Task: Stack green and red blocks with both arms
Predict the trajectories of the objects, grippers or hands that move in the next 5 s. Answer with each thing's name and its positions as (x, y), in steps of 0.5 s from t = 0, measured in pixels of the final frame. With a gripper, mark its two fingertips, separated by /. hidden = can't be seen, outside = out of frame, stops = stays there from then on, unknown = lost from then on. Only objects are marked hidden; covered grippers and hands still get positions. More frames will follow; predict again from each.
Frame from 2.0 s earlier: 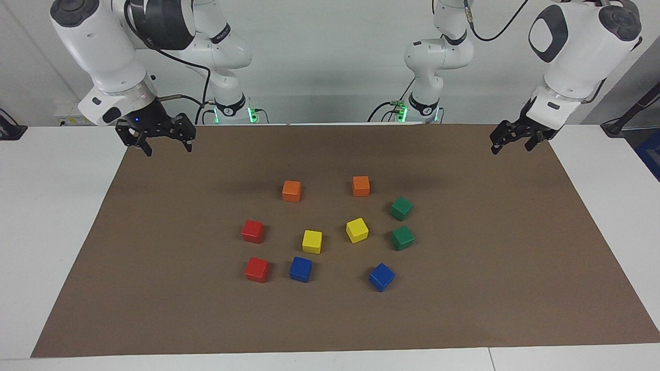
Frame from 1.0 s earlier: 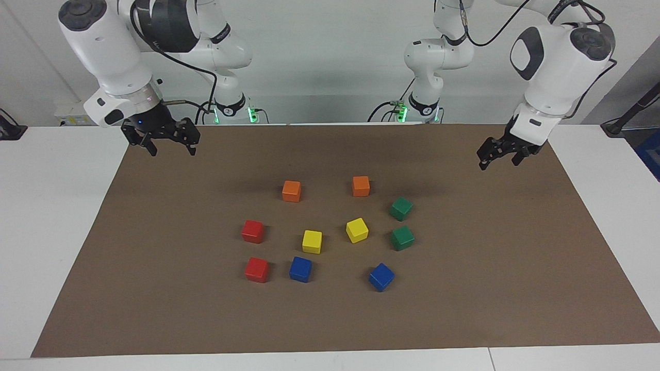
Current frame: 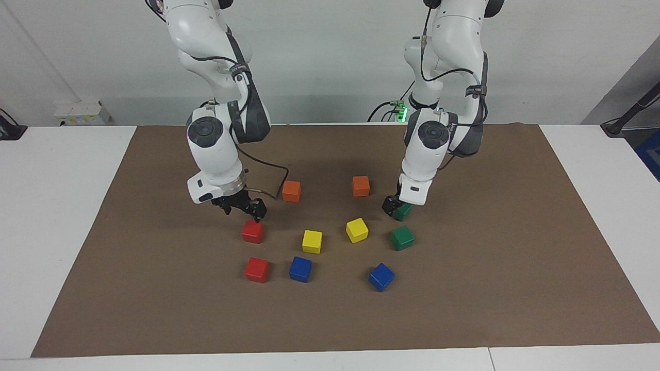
red block: (253, 232) (252, 232) (249, 233) (225, 234) (195, 230) (178, 229) stops
green block: (401, 208) (404, 209) (422, 212) (481, 216) (494, 219) stops
green block: (402, 238) (402, 238) (402, 238) (402, 238) (402, 238) (402, 238) (402, 238) (402, 238) (401, 239) (443, 225) (502, 206)
robot's left gripper: (391, 216)/(412, 204) (395, 218)/(408, 208) (418, 220)/(430, 213) (489, 221)/(505, 219) (485, 224)/(501, 225) (491, 225)/(518, 222) (417, 246)/(442, 237) (397, 251)/(423, 242) (390, 248)/(409, 240) (432, 232)/(447, 226) (496, 208)/(512, 207)
robot's right gripper: (230, 215)/(257, 223) (238, 223)/(264, 231) (246, 229)/(261, 233) (230, 231)/(246, 234) (179, 226)/(196, 226) (172, 227)/(188, 227) (170, 228)/(200, 226) (209, 237)/(240, 241) (234, 261)/(263, 269) (243, 269)/(271, 278) (250, 273)/(268, 280)

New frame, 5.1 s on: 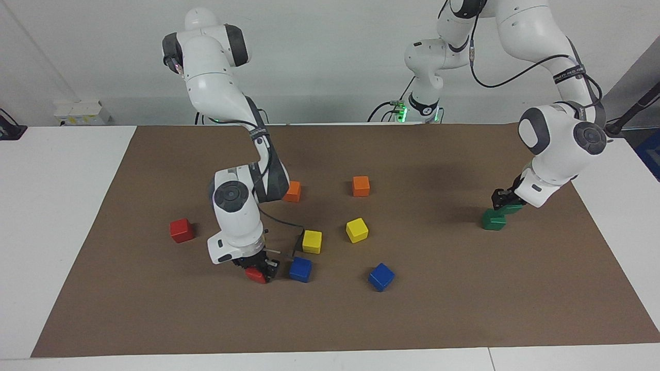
red block: (257, 272) (243, 262) (190, 230) (177, 223) (171, 221) stops
robot's left gripper: (497, 208)/(513, 207) (493, 214)/(509, 214) (491, 216)/(507, 216) (490, 216)/(507, 217) (488, 209)/(516, 210) (507, 168)/(539, 168) (493, 163)/(524, 163) (494, 158)/(526, 157) (495, 156)/(526, 156) (495, 151)/(527, 151) (486, 151)/(519, 150)
robot's right gripper: (251, 274)/(267, 280) (241, 266)/(258, 270) (182, 236)/(201, 234) (169, 230)/(187, 225) (164, 230)/(183, 225) (158, 231)/(186, 223) (151, 225)/(184, 215) (149, 174)/(187, 168) (148, 157)/(185, 153) (158, 152)/(195, 148) (156, 152)/(192, 149)

